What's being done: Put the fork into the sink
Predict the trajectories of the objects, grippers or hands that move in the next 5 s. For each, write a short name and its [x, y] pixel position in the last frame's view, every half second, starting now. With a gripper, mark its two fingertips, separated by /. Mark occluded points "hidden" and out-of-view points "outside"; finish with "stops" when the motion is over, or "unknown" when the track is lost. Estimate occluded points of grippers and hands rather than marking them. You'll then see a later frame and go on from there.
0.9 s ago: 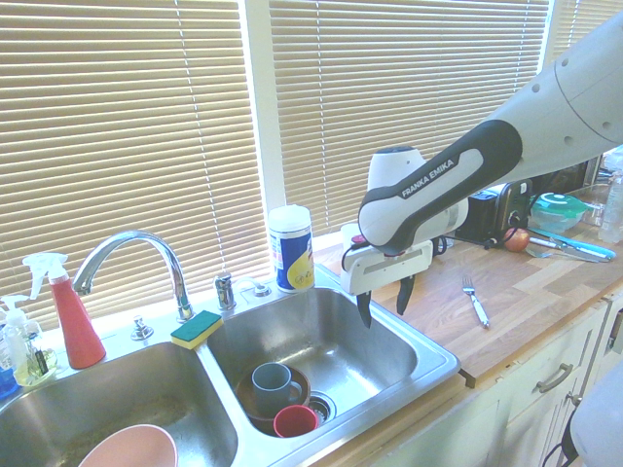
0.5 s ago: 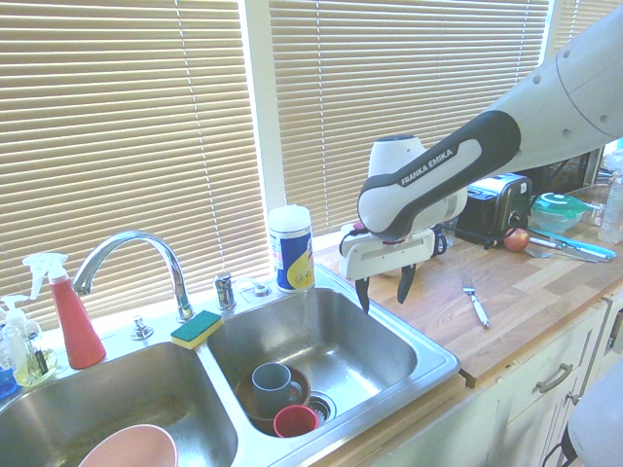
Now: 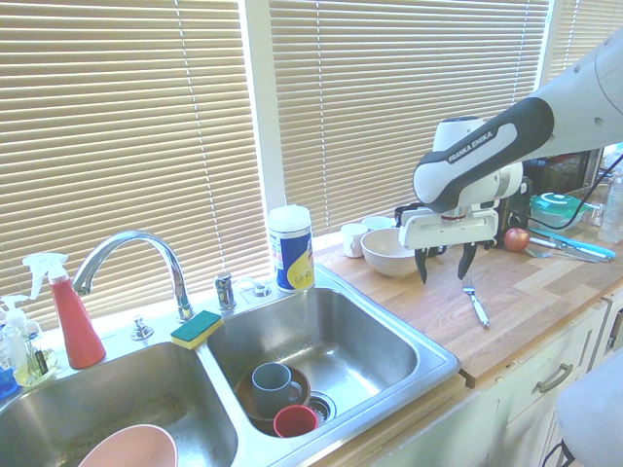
silver fork: [475, 301] [475, 301] [475, 301] [475, 301] [474, 301] [472, 298] [448, 249] [373, 270] [318, 324] [309, 363] [315, 381]
white robot gripper with black fingers: [424, 284]/[459, 279] [439, 296]/[474, 291] [454, 308]/[489, 304] [470, 317]/[500, 314] [478, 319]/[495, 317] [482, 318]/[489, 316] [459, 270]/[467, 268] [383, 288]/[391, 286] [328, 344]/[335, 340] [319, 384]/[325, 380] [323, 399]/[329, 396]

